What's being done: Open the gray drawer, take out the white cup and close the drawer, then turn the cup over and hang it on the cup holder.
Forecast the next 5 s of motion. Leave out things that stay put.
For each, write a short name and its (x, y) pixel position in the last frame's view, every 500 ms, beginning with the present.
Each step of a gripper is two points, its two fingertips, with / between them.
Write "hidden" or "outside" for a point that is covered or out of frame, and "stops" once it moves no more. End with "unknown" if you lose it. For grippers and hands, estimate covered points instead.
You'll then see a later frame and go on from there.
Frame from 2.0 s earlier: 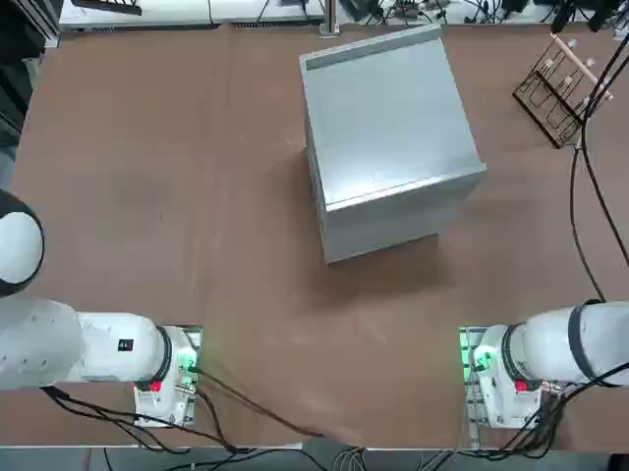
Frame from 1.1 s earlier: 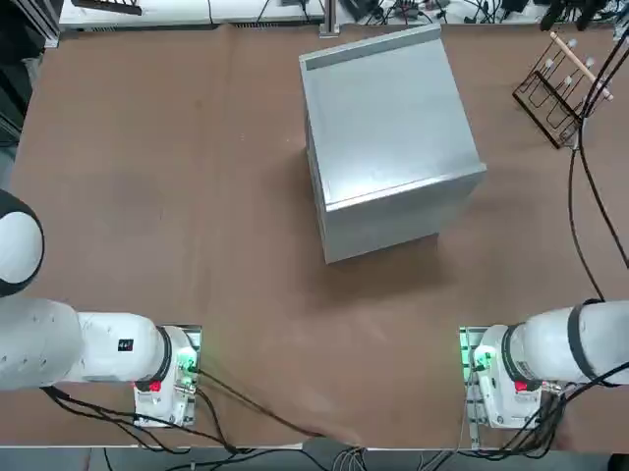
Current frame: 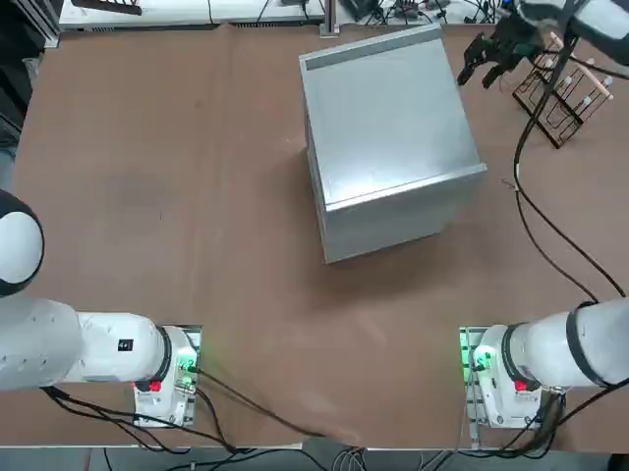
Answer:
gray-fronted wooden drawer: hidden hidden hidden hidden hidden hidden hidden (449, 126) (467, 121) (485, 117) (492, 116)
white cup with black handle: hidden hidden hidden hidden hidden hidden hidden hidden (457, 120) (473, 116) (481, 114)
right gripper: (460, 82)/(486, 85) (458, 93)/(477, 100) (458, 96)/(475, 105) (458, 99)/(473, 110) (458, 100)/(473, 111) (463, 100)/(478, 111) (474, 100)/(489, 110) (487, 99)/(502, 109) (506, 96)/(521, 106) (526, 93)/(540, 103) (539, 78)/(557, 82)

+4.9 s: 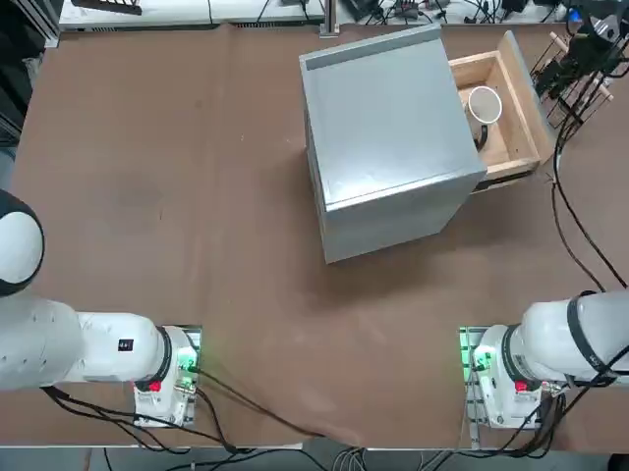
white cup with black handle: (481, 114) (481, 114) (481, 114) (481, 114) (481, 114) (481, 114) (487, 104) (512, 83) (569, 64) (599, 76) (595, 100)
right gripper: (537, 91)/(552, 96) (545, 39)/(572, 39) (517, 57)/(543, 59) (488, 75)/(513, 79) (460, 92)/(484, 99) (463, 99)/(478, 100) (470, 94)/(481, 90) (493, 73)/(507, 66) (548, 53)/(563, 45) (582, 72)/(595, 65) (579, 100)/(590, 94)

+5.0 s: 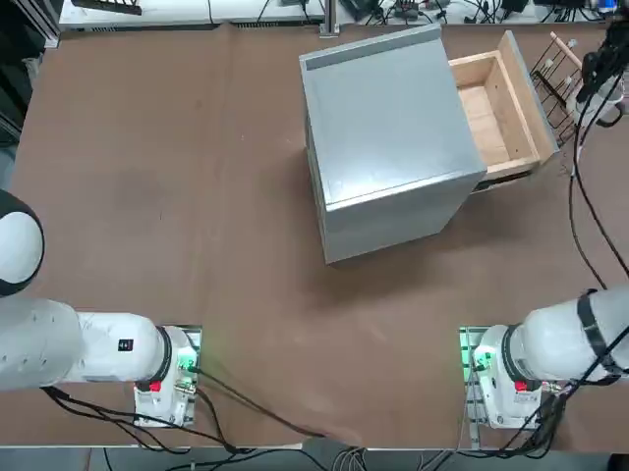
gray-fronted wooden drawer: (492, 116) (492, 116) (492, 116) (492, 116) (490, 116) (489, 117) (489, 117) (489, 117) (481, 119) (464, 123) (447, 127)
white cup with black handle: (595, 100) (583, 132) (571, 147) (560, 157) (554, 158) stops
right gripper: (579, 100)/(590, 94) (567, 139)/(577, 133) (558, 157)/(568, 151) (550, 167)/(559, 162) (545, 166)/(555, 161) (542, 155)/(552, 152) (541, 136)/(548, 135) (540, 117)/(545, 118) (529, 106)/(533, 108) (507, 103)/(511, 105) (486, 101)/(490, 103)

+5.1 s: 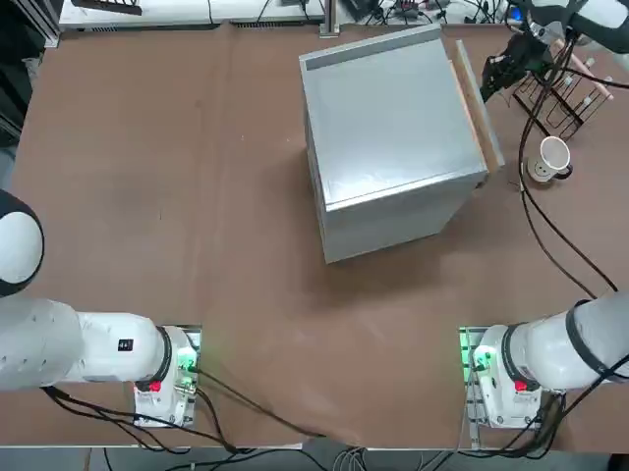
right gripper: (481, 100)/(485, 102) (465, 105)/(469, 107) (458, 104)/(462, 106) (457, 100)/(461, 102) (516, 73)/(521, 76) (565, 89)/(570, 92) (594, 127)/(598, 131) (606, 155)/(606, 162) (615, 161)/(601, 179) (605, 172)/(592, 191) (588, 172)/(574, 191)

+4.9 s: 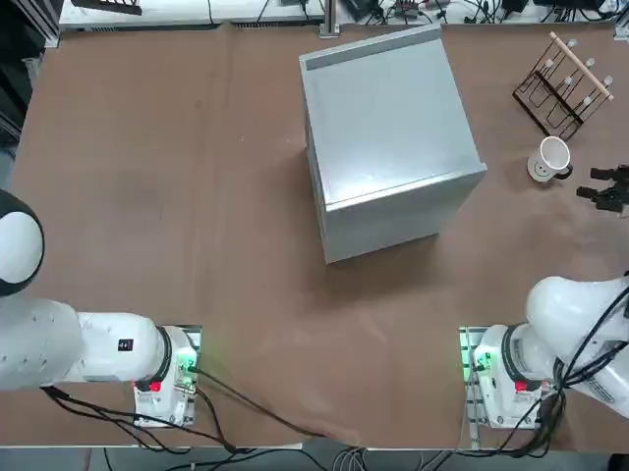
white cup with black handle: (549, 159) (549, 159) (549, 159) (549, 159) (548, 157) (550, 150) (564, 149) (591, 152) (611, 127) (617, 93) (615, 90)
right gripper: (591, 173)/(577, 191) (581, 171)/(567, 191) (571, 163)/(556, 184) (568, 162)/(552, 181) (562, 165)/(552, 177) (561, 162)/(554, 169) (575, 161)/(570, 167) (606, 161)/(602, 168) outside outside outside

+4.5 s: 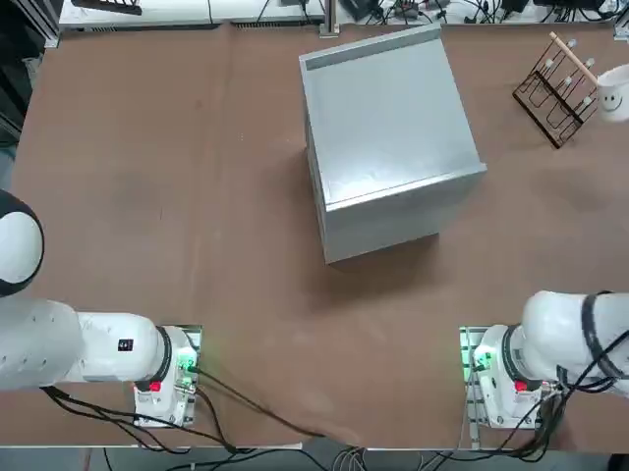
right gripper: outside outside outside (622, 61)/(625, 65) (614, 73)/(617, 77) (603, 80)/(607, 85) (592, 83)/(596, 88) (583, 86)/(587, 91) (576, 88)/(580, 93) (571, 87)/(575, 92) (567, 85)/(571, 90)

